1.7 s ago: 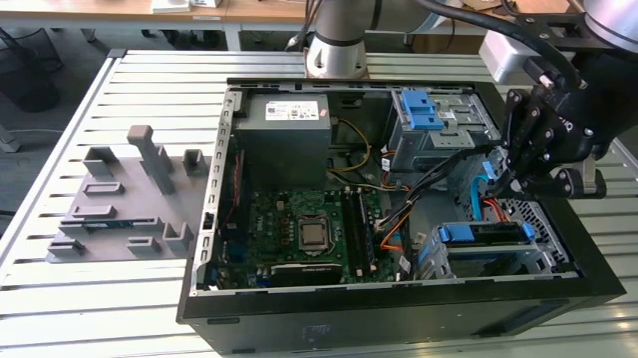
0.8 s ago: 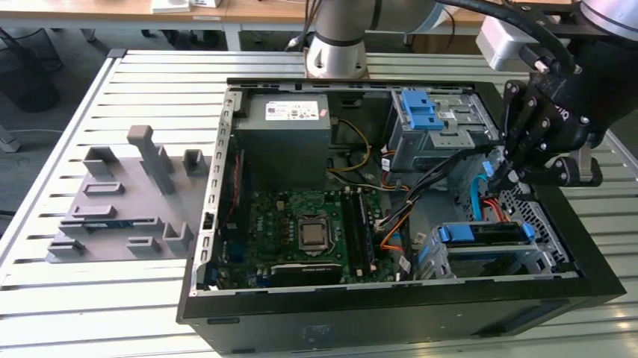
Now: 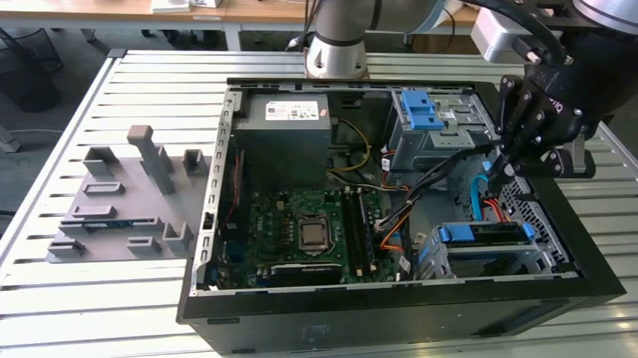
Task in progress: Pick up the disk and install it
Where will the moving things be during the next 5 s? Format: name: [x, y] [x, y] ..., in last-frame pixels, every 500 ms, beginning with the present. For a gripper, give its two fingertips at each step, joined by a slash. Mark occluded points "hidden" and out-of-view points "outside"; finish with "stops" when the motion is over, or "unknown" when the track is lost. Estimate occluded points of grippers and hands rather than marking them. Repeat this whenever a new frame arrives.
gripper: [498, 178]/[498, 179] [496, 177]/[497, 178] [494, 176]/[495, 179] [493, 177]/[495, 183] [491, 176]/[496, 187] [490, 178]/[495, 189] [489, 181]/[494, 192] [490, 187]/[492, 192] [489, 186]/[491, 190] [486, 183]/[488, 188] [487, 190]/[489, 195]

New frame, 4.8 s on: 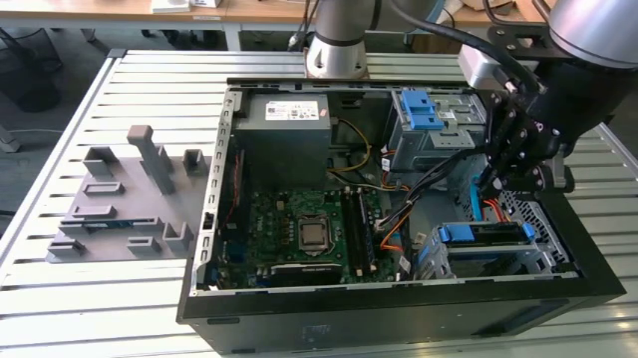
gripper: [487, 187]/[489, 192] [487, 194]/[489, 198] [486, 198]/[488, 202] [486, 199]/[488, 204] [486, 200]/[488, 204] [486, 200]/[488, 205] [486, 204]/[488, 209] [487, 206]/[489, 211] [487, 208]/[488, 213] [487, 212]/[489, 216] [487, 215]/[489, 219]

